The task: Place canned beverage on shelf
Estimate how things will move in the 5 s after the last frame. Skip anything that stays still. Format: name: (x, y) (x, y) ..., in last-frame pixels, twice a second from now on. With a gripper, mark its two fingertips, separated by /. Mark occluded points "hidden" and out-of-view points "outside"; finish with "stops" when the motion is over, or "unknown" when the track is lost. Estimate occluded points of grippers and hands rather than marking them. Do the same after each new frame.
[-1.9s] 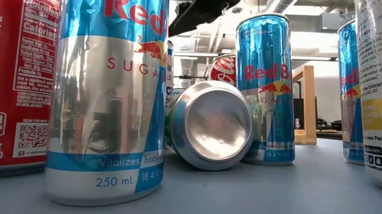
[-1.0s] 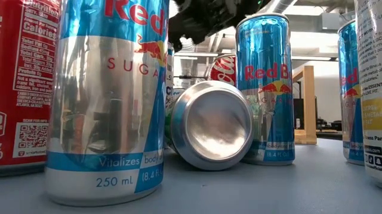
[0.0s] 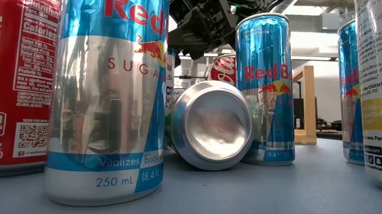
white Celsius can: (153, 97) (151, 96) (149, 89) (159, 88) (168, 96) (174, 103) (182, 108) (179, 110) (178, 111) stops
robot's right gripper: (163, 47)/(147, 62) (153, 50)/(145, 63) (147, 47)/(146, 60) (157, 43)/(165, 50) (164, 63)/(173, 68) (170, 76)/(179, 80) (175, 78)/(183, 83) (171, 85)/(179, 90) (170, 85)/(179, 90) (171, 87)/(180, 92) (171, 83)/(180, 89)

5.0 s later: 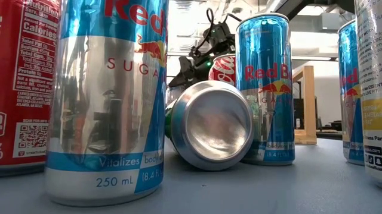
robot's right gripper: (171, 83)/(180, 89) (169, 80)/(178, 86) (171, 69)/(180, 74) (183, 86)/(191, 87) (179, 102)/(185, 103) (180, 101)/(185, 102) (191, 75)/(196, 78) (227, 34)/(227, 42) (306, 26)/(302, 42) outside outside

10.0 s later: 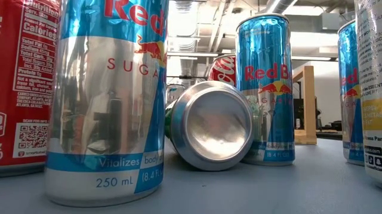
white Celsius can: hidden hidden hidden hidden hidden hidden hidden hidden (329, 63) (292, 57) (235, 58)
robot's right gripper: outside outside outside outside outside outside outside outside (350, 28)/(345, 38) (291, 27)/(289, 40) (233, 38)/(231, 47)

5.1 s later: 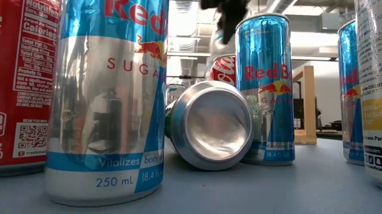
white Celsius can: (224, 59) (192, 95) (187, 103) (180, 103) (178, 104) (178, 107) (178, 108) stops
robot's right gripper: (222, 44)/(220, 51) (190, 78)/(190, 80) (181, 84)/(181, 86) (177, 84)/(178, 85) (179, 85)/(180, 86) (177, 84)/(178, 86) (171, 81)/(173, 82) (193, 66)/(193, 69) (192, 103)/(192, 104) (182, 106)/(182, 106) (186, 108)/(186, 108)

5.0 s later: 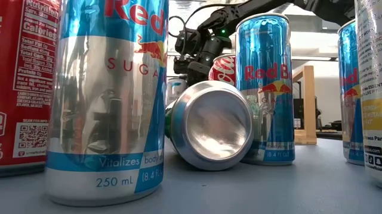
robot's left gripper: (87, 22)/outside (87, 22)/outside (87, 23)/(79, 0) (87, 24)/(79, 1) (87, 24)/(79, 1) (87, 25)/(80, 2) (87, 25)/(80, 2) (87, 25)/(80, 2) (87, 25)/(80, 3) (87, 24)/outside (98, 17)/outside
robot's right gripper: (186, 108)/(186, 108) (194, 106)/(194, 106) (185, 106)/(185, 106) (181, 113)/(181, 113) (180, 111)/(180, 111) (179, 123)/(179, 123) (176, 119)/(176, 119) (184, 123)/(184, 123) (180, 122)/(180, 122) (176, 115)/(176, 115) (193, 83)/(193, 83)

